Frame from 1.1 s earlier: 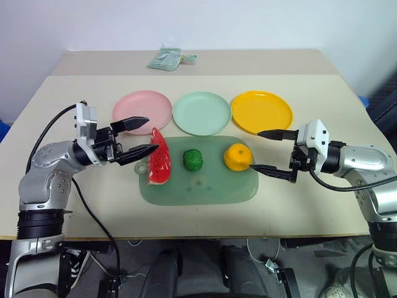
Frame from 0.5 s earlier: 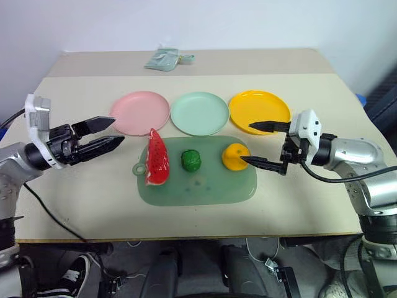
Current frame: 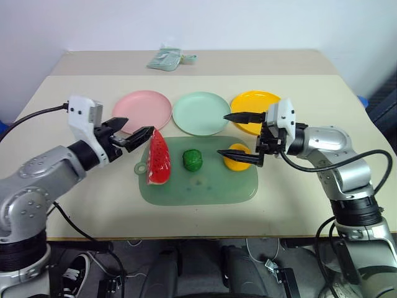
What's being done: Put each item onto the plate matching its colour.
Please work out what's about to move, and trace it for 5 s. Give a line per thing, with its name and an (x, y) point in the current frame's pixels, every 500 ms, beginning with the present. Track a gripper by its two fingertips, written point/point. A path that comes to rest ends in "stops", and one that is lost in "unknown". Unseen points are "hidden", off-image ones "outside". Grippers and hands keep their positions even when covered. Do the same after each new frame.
red watermelon slice: (159, 159) (159, 159) (159, 159) (159, 154) (153, 141) (142, 105) (138, 101) (138, 107) stops
green lime: (192, 160) (192, 160) (192, 160) (192, 160) (192, 160) (192, 160) (192, 160) (192, 160) (192, 151) (191, 127) (190, 103)
left gripper: (129, 119)/(154, 127) (131, 124)/(161, 127) (141, 145)/(167, 146) (148, 149)/(166, 150) (144, 136)/(159, 138) (132, 102)/(147, 102) (125, 91)/(144, 91) (139, 93)/(161, 100) (169, 99)/(184, 115) (177, 91)/(192, 104) (185, 83)/(200, 93)
right gripper: (223, 117)/(216, 151) (221, 119)/(215, 151) (222, 118)/(215, 150) (222, 117)/(215, 149) (223, 115)/(215, 146) (225, 107)/(213, 137) (229, 104)/(216, 133) (230, 110)/(219, 140) (232, 115)/(222, 146) (236, 114)/(225, 145) (240, 113)/(228, 144)

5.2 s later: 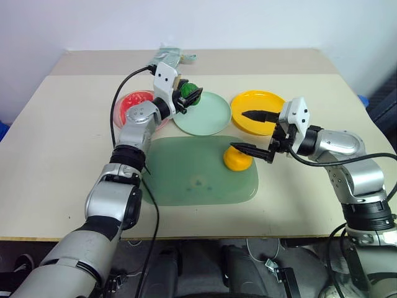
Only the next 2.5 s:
green lime: (190, 94) (198, 109) (205, 121) (207, 124) (207, 124) (203, 124)
yellow-orange citrus fruit: (238, 157) (237, 157) (235, 157) (243, 136) (255, 107) (254, 112)
left gripper: (188, 80)/(203, 88) (181, 102)/(192, 115) (172, 119)/(178, 142) (173, 126)/(180, 152) (181, 115)/(193, 140) (175, 127)/(187, 151)
right gripper: (241, 113)/(230, 143) (241, 118)/(228, 144) (239, 138)/(228, 161) (246, 125)/(234, 143) (259, 104)/(245, 113) (262, 96)/(247, 101)

